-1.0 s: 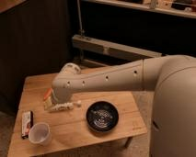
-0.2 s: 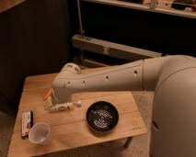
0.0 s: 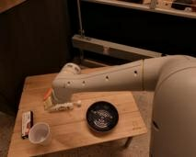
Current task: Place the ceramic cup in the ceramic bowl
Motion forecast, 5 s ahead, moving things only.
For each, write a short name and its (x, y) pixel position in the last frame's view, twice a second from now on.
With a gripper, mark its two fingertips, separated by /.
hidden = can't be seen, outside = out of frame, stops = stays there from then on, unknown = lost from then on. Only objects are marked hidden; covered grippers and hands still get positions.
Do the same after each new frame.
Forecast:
robot's right gripper: (45, 108)/(68, 100) (45, 108)/(68, 100) (45, 108)/(68, 100) (44, 108)/(67, 100) (38, 116)/(63, 105) (38, 121)/(62, 109) (37, 129)/(61, 115) (37, 131)/(60, 118) (37, 133)/(59, 120) (44, 131)/(56, 124) (48, 129)/(52, 126)

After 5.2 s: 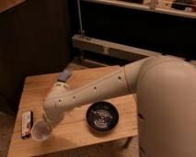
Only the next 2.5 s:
white ceramic cup: (42, 131) (63, 120) (83, 110) (97, 104) (100, 109) (101, 112)
robot's right gripper: (48, 127)/(52, 125) (67, 119)/(71, 118) (91, 107)/(94, 107) (105, 102)/(108, 102) (106, 109)/(110, 109) (101, 111)/(113, 113)

